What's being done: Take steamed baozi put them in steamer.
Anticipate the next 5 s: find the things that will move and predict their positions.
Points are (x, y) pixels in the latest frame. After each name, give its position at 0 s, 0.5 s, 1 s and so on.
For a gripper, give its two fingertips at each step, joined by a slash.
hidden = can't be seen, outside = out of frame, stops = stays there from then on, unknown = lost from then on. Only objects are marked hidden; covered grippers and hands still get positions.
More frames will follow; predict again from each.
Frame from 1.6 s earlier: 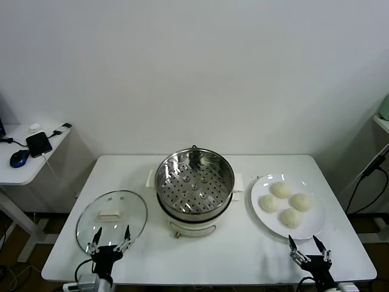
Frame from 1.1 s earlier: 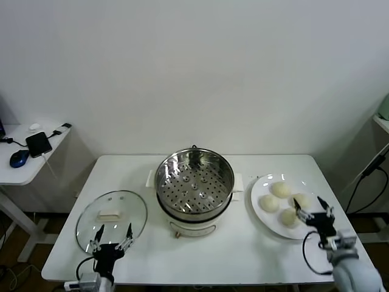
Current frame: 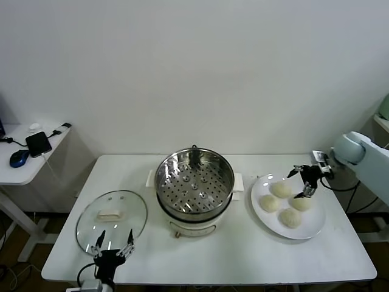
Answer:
white baozi: (281, 189) (281, 189) (281, 189) (279, 185) (255, 163) (212, 149) (197, 163) (196, 168) stops
robot's right gripper: (290, 177)/(296, 197) (286, 179)/(292, 197) (280, 179)/(285, 197) (281, 181)/(284, 193) (245, 138)/(252, 151) (193, 152)/(209, 159) (190, 162)/(205, 166) (186, 166)/(205, 170) (191, 151)/(213, 159) (261, 150)/(278, 168) (276, 183)/(285, 203)

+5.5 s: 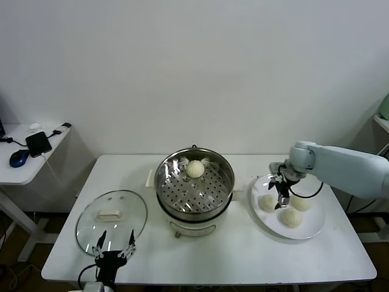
white baozi: (269, 203) (268, 199) (252, 186) (214, 161) (185, 171) (177, 182) stops
robot's left gripper: (106, 231)/(133, 230) (107, 231)/(134, 230) (110, 229)/(136, 228) (111, 223)/(138, 223) (110, 223)/(138, 223) (110, 222)/(137, 222) (110, 221)/(138, 221) (110, 221)/(137, 220) (109, 224)/(136, 223) stops
robot's right gripper: (270, 191)/(275, 210) (269, 194)/(273, 210) (264, 165)/(268, 180) (210, 148)/(214, 165) (182, 167)/(185, 184) (178, 174)/(179, 191) (187, 164)/(191, 184) (263, 161)/(271, 183) (291, 198)/(300, 220) (291, 206)/(297, 227) (290, 207)/(296, 225)

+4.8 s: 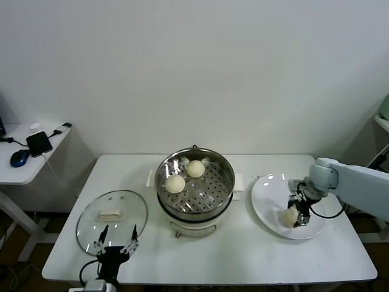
white baozi: (291, 218) (286, 201) (237, 166) (202, 184) (194, 201) (193, 204) stops
white baozi: (300, 202) (300, 202) (300, 202) (300, 202) (300, 202) (300, 202) (300, 202) (300, 202) (300, 202) (300, 201) (284, 173)
robot's right gripper: (291, 210)/(296, 228) (281, 187)/(287, 204) (227, 150)/(241, 166) (188, 183)/(208, 190) (185, 202)/(206, 205) (188, 189)/(212, 194) (256, 147)/(273, 165) (300, 177)/(311, 197) (304, 190)/(311, 210) (301, 194)/(306, 210) (281, 164)/(285, 179)

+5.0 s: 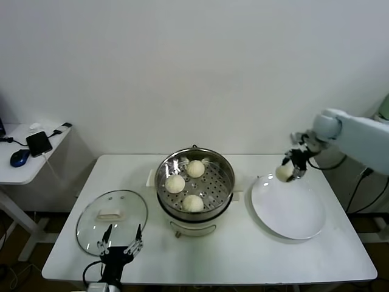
white baozi: (284, 173) (229, 159) (215, 180) (215, 182) (215, 184) stops
robot's left gripper: (112, 225)/(140, 224) (113, 221)/(141, 221) (111, 220)/(139, 220) (111, 220)/(139, 219) (111, 218)/(139, 218) (111, 208)/(139, 209) (102, 197)/(131, 199) (91, 200)/(118, 208) (99, 210)/(113, 221) (100, 207)/(108, 218) (101, 202)/(108, 213)
robot's right gripper: (281, 164)/(285, 179) (228, 153)/(232, 171) (217, 173)/(219, 190) (212, 175)/(214, 196) (211, 147)/(210, 167) (251, 104)/(236, 120) (295, 139)/(274, 146) (305, 192)/(283, 196) (308, 218)/(286, 220) stops

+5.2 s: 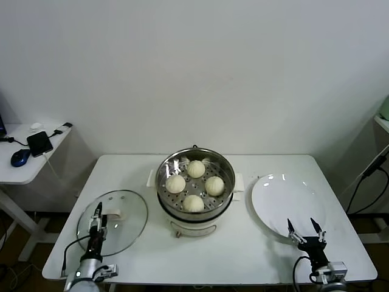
glass lid with white handle: (112, 223) (112, 223) (111, 204) (110, 184) (144, 177) (178, 178) (195, 180) stops
robot's left gripper: (101, 202)/(107, 213) (105, 207)/(107, 210) (100, 202)/(101, 203) (89, 172)/(90, 173) (130, 157)/(131, 158) (173, 155)/(173, 157) (189, 158)/(190, 160) (193, 161)/(193, 162) (190, 162)/(190, 164) (192, 161)/(194, 170) (167, 152)/(182, 169)
robot's right gripper: (310, 220)/(287, 221) (308, 218)/(284, 219) (308, 215)/(285, 216) (310, 210)/(286, 212) (306, 208)/(283, 211) (303, 208)/(280, 211) (302, 209)/(279, 210) (302, 207)/(279, 209) (301, 209)/(278, 211) (298, 208)/(275, 210) (299, 207)/(275, 209)

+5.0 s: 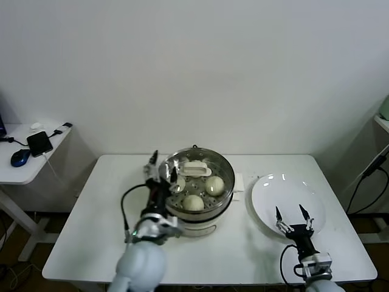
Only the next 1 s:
robot's left gripper: (162, 151)/(179, 168) (119, 180)/(145, 187) (109, 206)/(134, 208)

